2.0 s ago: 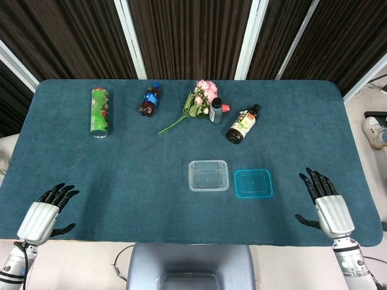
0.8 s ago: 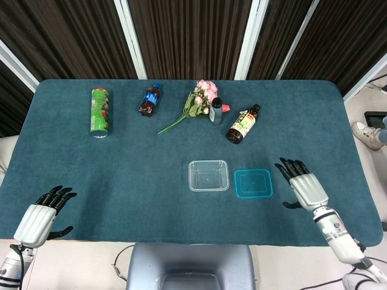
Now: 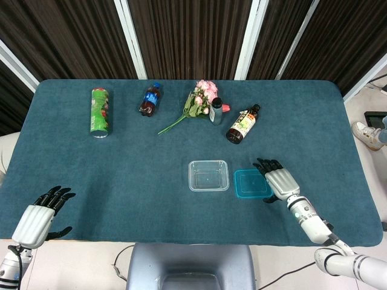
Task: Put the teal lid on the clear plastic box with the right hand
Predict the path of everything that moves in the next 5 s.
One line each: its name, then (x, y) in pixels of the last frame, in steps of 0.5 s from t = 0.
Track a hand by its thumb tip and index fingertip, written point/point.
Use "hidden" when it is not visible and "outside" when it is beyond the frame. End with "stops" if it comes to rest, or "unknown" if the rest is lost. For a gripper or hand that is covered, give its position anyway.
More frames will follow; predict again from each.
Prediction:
teal lid: (253, 184) (253, 184) (253, 184) (253, 184) (256, 184) (265, 181) (243, 171) (219, 170) (209, 173) (206, 174) (205, 176)
right robot hand: (264, 200)/(253, 164) (262, 200)/(253, 165) (261, 199)/(253, 165) (261, 199)/(253, 164) (265, 200)/(257, 167) (272, 199)/(267, 163) (250, 190)/(245, 153) (226, 189)/(221, 153) (217, 190)/(212, 155) (214, 191)/(209, 156) (213, 192)/(207, 158)

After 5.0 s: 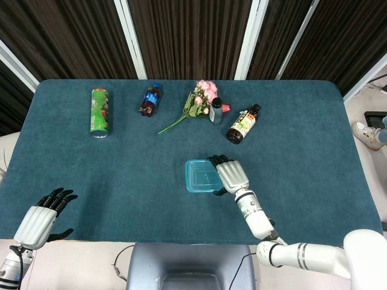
right robot hand: (213, 192)/(207, 158) (213, 192)/(207, 155) (214, 191)/(207, 154) (215, 191)/(208, 154) (208, 189)/(201, 157) (202, 184)/(197, 157) (205, 184)/(200, 158) (204, 182)/(200, 161) (206, 182)/(201, 162) (210, 181)/(205, 161) (211, 176)/(205, 161)

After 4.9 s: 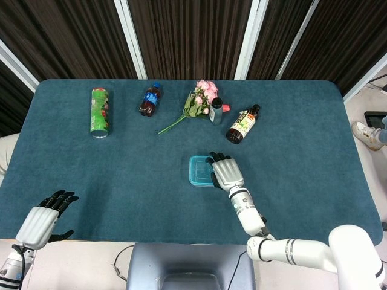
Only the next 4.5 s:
right robot hand: (212, 173)/(206, 161) (206, 185)/(200, 163) (197, 187)/(191, 161) (190, 188)/(183, 161) (186, 186)/(181, 160) (187, 183)/(182, 160) (189, 179)/(185, 160) (193, 177)/(188, 160) (193, 185)/(188, 162) (210, 187)/(204, 155)

